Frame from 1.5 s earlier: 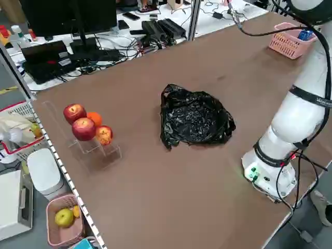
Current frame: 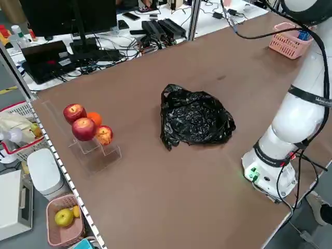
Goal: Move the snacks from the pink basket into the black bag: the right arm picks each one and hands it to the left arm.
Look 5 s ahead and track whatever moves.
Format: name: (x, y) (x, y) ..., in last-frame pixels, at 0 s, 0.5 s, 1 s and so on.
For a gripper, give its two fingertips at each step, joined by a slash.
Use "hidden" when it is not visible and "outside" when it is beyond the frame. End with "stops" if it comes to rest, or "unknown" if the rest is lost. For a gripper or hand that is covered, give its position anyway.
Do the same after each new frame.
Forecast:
right gripper: (302, 27)/(313, 29) (302, 28)/(313, 30) (301, 29)/(312, 31) (301, 30)/(312, 32) (301, 31)/(312, 33) (301, 32)/(311, 34) (301, 33)/(311, 35) stops

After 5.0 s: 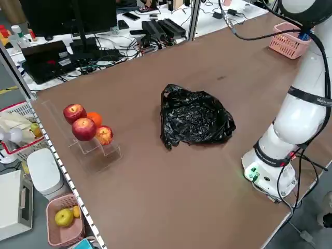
blue Oreo box: (303, 37) (303, 37) (303, 37) (303, 36) (303, 31) (303, 27) (298, 23) (290, 19) (282, 17) (270, 19) (257, 21)
left gripper: (171, 10)/(187, 6) (170, 10)/(187, 6) (170, 9)/(187, 5) (170, 9)/(187, 5) (169, 10)/(186, 6) (169, 11)/(186, 7) (176, 13)/(190, 9) (188, 17)/(198, 12) (200, 19)/(208, 14) (214, 17)/(224, 13) (228, 15)/(241, 12)
right gripper: (301, 35)/(309, 37) (301, 35)/(309, 36) (301, 35)/(308, 36) (301, 33)/(308, 35) (301, 29)/(308, 30) (301, 24)/(308, 26) (298, 20)/(305, 22) (292, 17)/(299, 19) (286, 15)/(293, 17) (276, 15)/(282, 19) (266, 16)/(271, 21)

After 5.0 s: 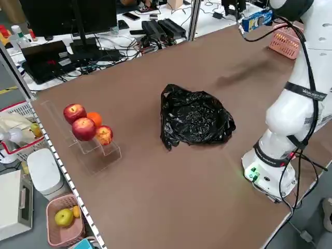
blue Oreo box: (257, 21) (257, 19) (258, 17) (258, 15) (257, 15) (255, 15) (251, 15) (246, 16) (234, 39) (221, 61) (208, 76)
left gripper: (228, 15)/(241, 12) (233, 17)/(247, 16) (239, 20)/(253, 19) (244, 22)/(257, 22) (243, 21)/(255, 21) (241, 20)/(254, 20) (238, 21)/(248, 20) (234, 22)/(242, 20) (218, 41)/(226, 42) (204, 59)/(212, 63) (192, 74)/(200, 78)
right gripper: (266, 16)/(271, 21) (265, 15)/(270, 21) (264, 15)/(269, 21) (263, 15)/(268, 22) (262, 15)/(267, 22) (262, 15)/(266, 22) (260, 14)/(264, 22) (258, 13)/(260, 23) (267, 13)/(273, 20) (275, 13)/(284, 18) (280, 14)/(289, 18)

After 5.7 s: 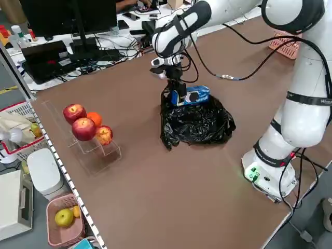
blue Oreo box: (190, 96) (185, 103) (182, 109) stops
left gripper: (176, 94)/(183, 98) (175, 71)/(183, 75) (175, 49)/(184, 53) (177, 35)/(188, 35) (180, 20)/(192, 17) (182, 9)/(195, 3) outside outside outside outside outside
right gripper: (286, 16)/(297, 19) (289, 19)/(299, 22) (292, 22)/(301, 24) (293, 26)/(301, 27) (293, 29)/(302, 29) (294, 31)/(302, 31) (294, 33)/(301, 34) (294, 35)/(300, 37) (294, 36)/(300, 39) stops

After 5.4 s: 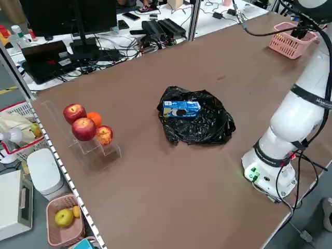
right gripper: (292, 38)/(299, 41) (292, 39)/(299, 41) (292, 39)/(299, 42) (292, 39)/(299, 41) (293, 39)/(298, 41) (292, 37)/(297, 39) (291, 35)/(295, 36) (293, 33)/(297, 32) (295, 32)/(299, 31) (297, 32)/(301, 31) (300, 32)/(303, 31)

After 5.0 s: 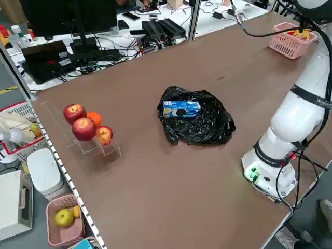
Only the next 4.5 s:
yellow chip bag: (299, 37) (300, 34) (299, 30) (297, 27) (297, 26) (296, 24) (295, 21) (289, 16) (282, 12) (276, 8)
left gripper: (192, 6)/(208, 1) (192, 6)/(208, 1) (191, 6)/(207, 1) (191, 7)/(206, 1) (190, 8)/(206, 2) (192, 8)/(207, 2) (194, 9)/(210, 3) (201, 9)/(219, 4) (213, 9)/(232, 5) (231, 13)/(249, 3)
right gripper: (300, 32)/(303, 31) (302, 26)/(306, 26) (302, 23)/(306, 23) (302, 21)/(305, 21) (301, 19)/(304, 19) (300, 16)/(303, 16) (299, 13)/(302, 13) (293, 9)/(296, 9) (287, 4)/(290, 4) (282, 2)/(285, 2)

